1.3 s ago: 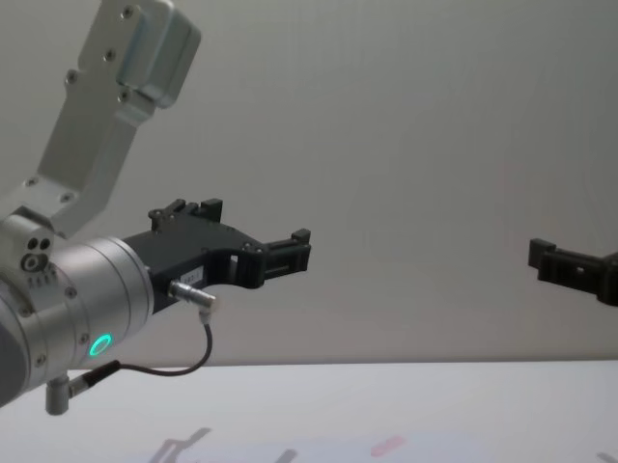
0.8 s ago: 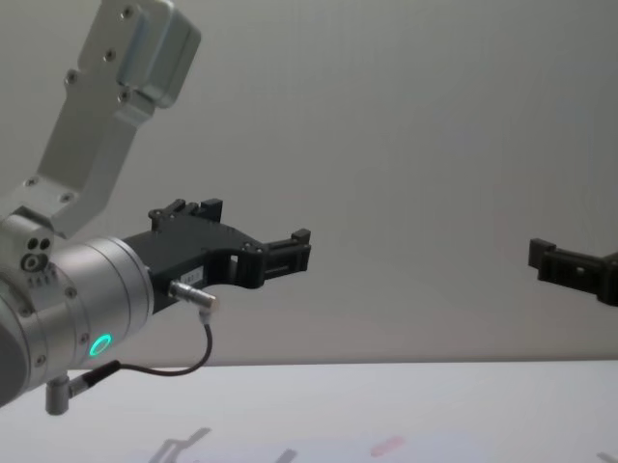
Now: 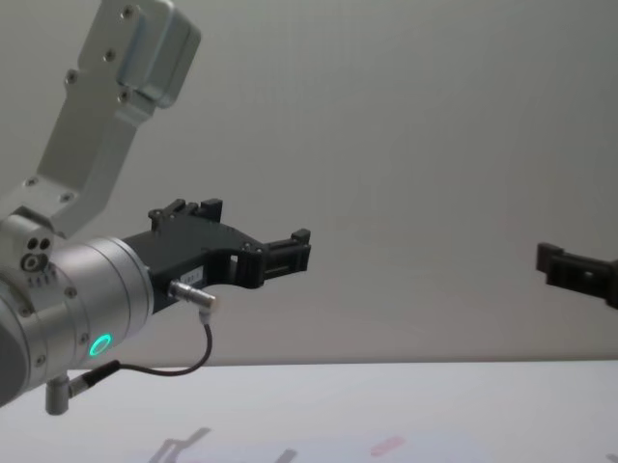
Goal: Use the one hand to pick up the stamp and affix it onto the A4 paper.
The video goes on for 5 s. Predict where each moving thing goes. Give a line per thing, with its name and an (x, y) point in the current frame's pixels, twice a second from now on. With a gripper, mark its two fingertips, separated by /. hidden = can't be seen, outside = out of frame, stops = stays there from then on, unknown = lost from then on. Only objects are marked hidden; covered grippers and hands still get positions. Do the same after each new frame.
wooden stamp: hidden hidden hidden hidden hidden hidden hidden hidden hidden (576, 368) (475, 386)
right gripper: (543, 256)/(616, 231) outside outside outside outside outside outside outside outside (565, 355)/(582, 348) (457, 374)/(484, 364)

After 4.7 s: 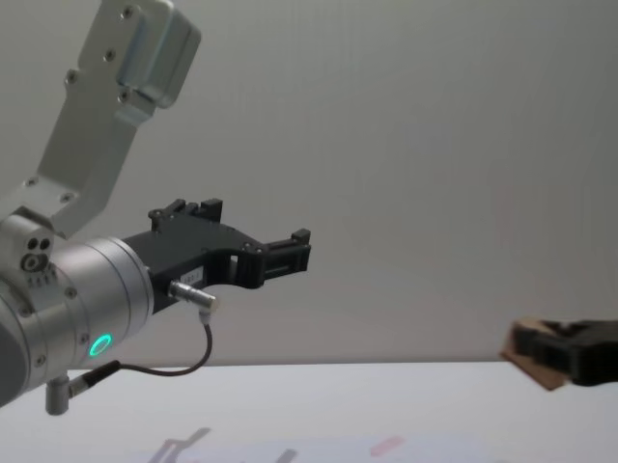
wooden stamp: (536, 354) (434, 407) (412, 460) (408, 461) (428, 360) (531, 299) hidden hidden hidden hidden hidden
right gripper: (519, 340)/(546, 332) (416, 397)/(442, 386) (395, 460)/(421, 446) (390, 461)/(416, 447) (409, 349)/(438, 343) (516, 284)/(543, 279) outside outside outside outside outside

